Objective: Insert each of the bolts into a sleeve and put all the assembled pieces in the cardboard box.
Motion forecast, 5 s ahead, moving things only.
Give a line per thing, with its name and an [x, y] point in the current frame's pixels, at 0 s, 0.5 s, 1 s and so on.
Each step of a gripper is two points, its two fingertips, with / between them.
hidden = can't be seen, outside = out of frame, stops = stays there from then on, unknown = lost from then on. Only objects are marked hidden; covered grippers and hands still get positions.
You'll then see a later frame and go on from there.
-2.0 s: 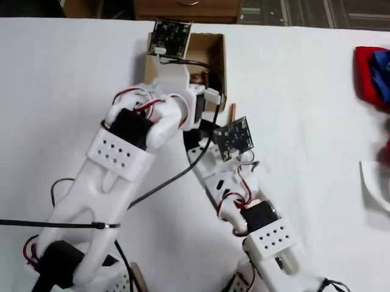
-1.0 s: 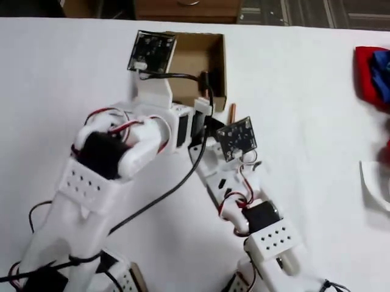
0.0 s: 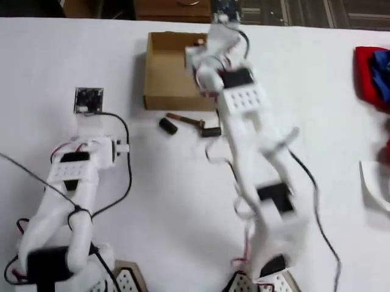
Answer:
copper bolt: [201, 54] [193, 64] [192, 73] hidden hidden [197, 85] stops
right gripper: [196, 55]/[207, 53] [188, 66]/[198, 64] [187, 75]/[197, 73] [188, 79]/[198, 77] [189, 78]/[204, 76] [209, 70]/[224, 68] [227, 85]/[242, 84] [214, 123]/[229, 117] [204, 134]/[213, 122] [207, 136]/[215, 123] [210, 137]/[216, 124]

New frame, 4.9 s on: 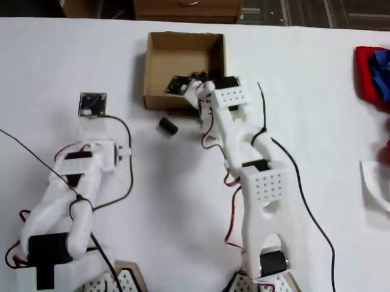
left gripper: [93, 141]/[108, 141] [93, 141]/[108, 141] [93, 141]/[108, 141] [93, 141]/[108, 141] [93, 141]/[108, 141] [93, 141]/[108, 141] [93, 141]/[108, 141] [93, 141]/[108, 141] [93, 140]/[108, 141] [93, 139]/[108, 139] [160, 113]/[174, 116]
right gripper: [210, 137]/[216, 123] [213, 137]/[219, 124] [210, 135]/[217, 123] [209, 136]/[216, 123] [209, 137]/[215, 124] [205, 144]/[211, 131] [205, 148]/[210, 137] [209, 151]/[215, 142] [213, 160]/[219, 151] [219, 163]/[225, 155] [276, 172]/[286, 171]

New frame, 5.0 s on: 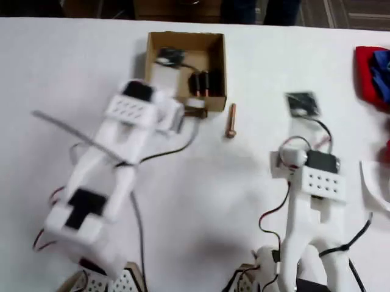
copper bolt: [232, 121] [232, 121] [232, 121] hidden hidden [186, 164] [166, 193] [165, 198] [165, 198] [165, 198] [168, 189]
left gripper: [160, 113]/[174, 116] [198, 114]/[213, 117] [220, 120]/[235, 122] [218, 124]/[228, 128] [206, 131]/[208, 137] [179, 159]/[176, 167] [164, 175]/[164, 189] [156, 182]/[164, 196] [149, 204]/[160, 217] [151, 210]/[162, 222] [157, 196]/[168, 205]
right gripper: [276, 172]/[286, 171] [276, 182]/[286, 183] [275, 190]/[285, 192] stops

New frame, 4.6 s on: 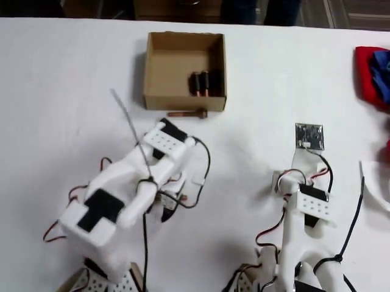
copper bolt: [165, 198] [169, 186] [173, 175] [177, 165] [177, 165] [168, 160] [169, 161] [169, 161] [169, 161] [182, 154] [196, 146]
left gripper: [152, 210]/[162, 222] [158, 192]/[169, 201] [164, 174]/[176, 179] [169, 161]/[181, 164] [171, 161]/[180, 162] [166, 153]/[174, 156] [169, 149]/[185, 153] [165, 158]/[178, 162] [165, 158]/[178, 162] [180, 146]/[191, 149] [195, 134]/[204, 137]
right gripper: [275, 190]/[285, 193] [275, 190]/[285, 193] [275, 190]/[285, 193] [275, 190]/[285, 193] [275, 190]/[285, 193] [275, 190]/[285, 193] [275, 190]/[285, 193] [274, 190]/[285, 192] [274, 190]/[285, 192] [274, 184]/[285, 184] [275, 178]/[286, 176]

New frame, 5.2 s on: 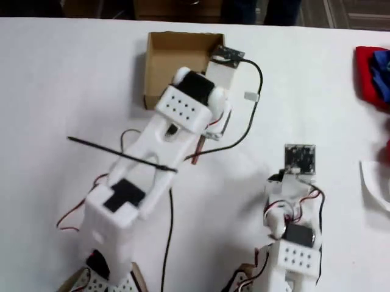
copper bolt: [201, 143] [213, 103] [219, 87] [222, 90] [225, 100] [224, 110] [231, 120] [234, 129] [236, 121] [230, 84] [211, 53]
black sleeve: [281, 176] [253, 152] [234, 133] [234, 131] [234, 131] [233, 131] [234, 132] [235, 133] [235, 120] [238, 100] hidden
left gripper: [201, 129]/[209, 132] [213, 90]/[222, 94] [219, 75]/[230, 80] [222, 78]/[232, 83] [225, 89]/[236, 94] [224, 98]/[234, 103] [230, 109]/[239, 115] [229, 113]/[239, 116] [174, 117]/[192, 119] [95, 138]/[122, 143] [83, 159]/[114, 158]
right gripper: [275, 175]/[286, 173] [245, 147]/[257, 143] [225, 128]/[238, 123] [225, 126]/[239, 120] [225, 126]/[238, 120] [225, 126]/[238, 120] [226, 126]/[240, 121] [226, 128]/[240, 122] [226, 115]/[242, 111] [222, 82]/[237, 79] [205, 57]/[217, 55]

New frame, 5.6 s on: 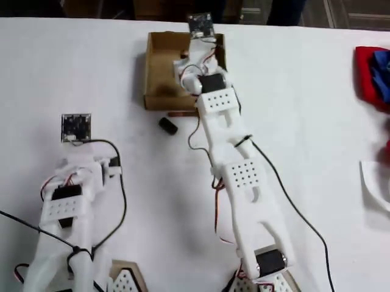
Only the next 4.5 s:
copper bolt: [185, 65] [184, 75] [183, 79] [179, 85] [177, 86] hidden [177, 86] stops
right gripper: [180, 68]/[191, 66] [179, 77]/[190, 75] [178, 81]/[190, 78] [179, 80]/[194, 77] [184, 88]/[200, 83] [167, 120]/[180, 110] [165, 132]/[175, 120] [172, 138]/[180, 128] [188, 152]/[196, 142] [197, 159]/[205, 151]

